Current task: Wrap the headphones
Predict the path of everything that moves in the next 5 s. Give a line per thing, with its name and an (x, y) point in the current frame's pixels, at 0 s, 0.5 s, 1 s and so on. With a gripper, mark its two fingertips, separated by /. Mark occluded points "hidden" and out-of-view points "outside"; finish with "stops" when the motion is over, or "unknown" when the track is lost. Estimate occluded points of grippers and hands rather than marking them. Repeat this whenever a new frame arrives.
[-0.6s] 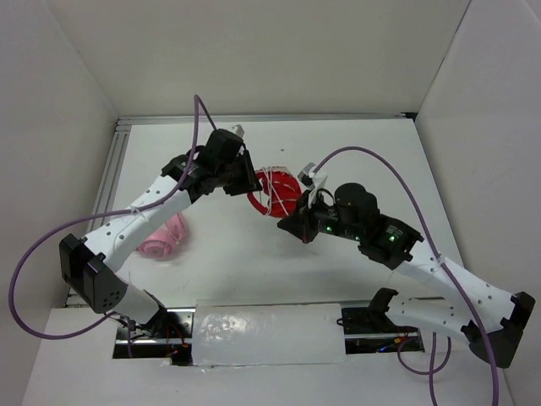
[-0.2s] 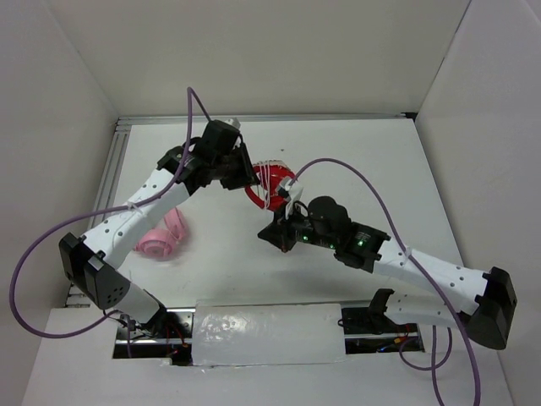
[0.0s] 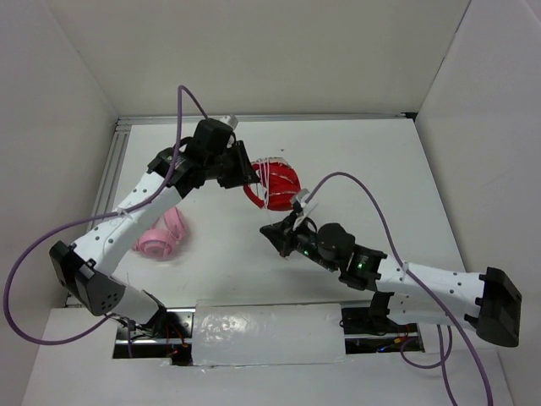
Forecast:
red headphones with white cable: (272, 184) (278, 178) (284, 183) (289, 213) (291, 231) (297, 232) (299, 235) (302, 239) (318, 225) (349, 240) (364, 253)
robot's left gripper: (251, 179)/(258, 178) (258, 174)/(264, 173) (266, 170)/(271, 170) (281, 198)/(284, 202) (279, 215)/(282, 220) (286, 212)/(289, 218) (286, 215)/(289, 221) (290, 226)/(293, 230) (305, 211)/(309, 214) (339, 226)/(343, 228) (353, 245)/(358, 247)
robot's right gripper: (261, 229)/(261, 229) (262, 223)/(263, 222) (260, 230)/(260, 230) (271, 203)/(271, 203) (295, 226)/(295, 226) (314, 210)/(315, 210) (316, 201)/(317, 201) (315, 214)/(315, 214) (329, 198)/(329, 198) (361, 211)/(362, 212) (380, 233)/(380, 233)

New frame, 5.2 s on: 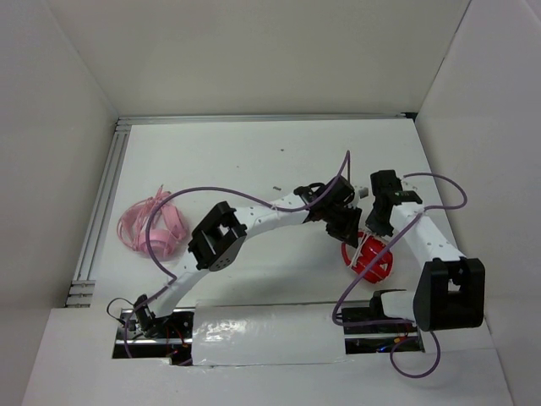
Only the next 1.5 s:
robot's left gripper: (350, 243)/(356, 245) (332, 241)/(348, 246) (323, 233)/(347, 240) (277, 212)/(303, 220)
robot's right gripper: (377, 232)/(378, 233) (373, 230)/(379, 234) (371, 212)/(385, 222) (373, 186)/(400, 201)

